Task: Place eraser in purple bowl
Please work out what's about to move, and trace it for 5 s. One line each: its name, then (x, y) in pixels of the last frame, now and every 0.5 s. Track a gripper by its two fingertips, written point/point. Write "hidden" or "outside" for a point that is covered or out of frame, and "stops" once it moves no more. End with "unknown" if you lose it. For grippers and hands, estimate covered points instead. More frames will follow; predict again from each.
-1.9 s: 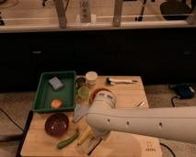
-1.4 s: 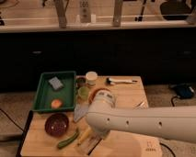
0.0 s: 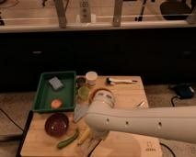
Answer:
whiteboard eraser: (91, 146) (90, 146) (89, 144) (84, 140) (78, 135) (73, 130) (69, 126) (65, 124) (61, 124) (57, 124) (55, 124)
robot's right gripper: (99, 138)/(96, 136) (98, 138)/(95, 136) (94, 136)/(93, 135) (89, 132)/(88, 131) (84, 128)/(82, 127) (77, 122)/(76, 121) (73, 119)/(71, 119) (69, 117)/(68, 117) (64, 117)/(63, 117) (59, 118)/(58, 118) (57, 118)/(55, 119)

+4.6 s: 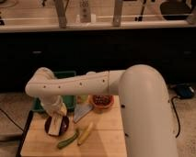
whiteboard eraser: (56, 124) (55, 124) (56, 123) (59, 120) (59, 119) stops
robot's right gripper: (58, 118)/(57, 118) (57, 118)/(55, 118) (64, 117)/(49, 119) (68, 115)/(45, 118) (69, 115)/(46, 118) stops

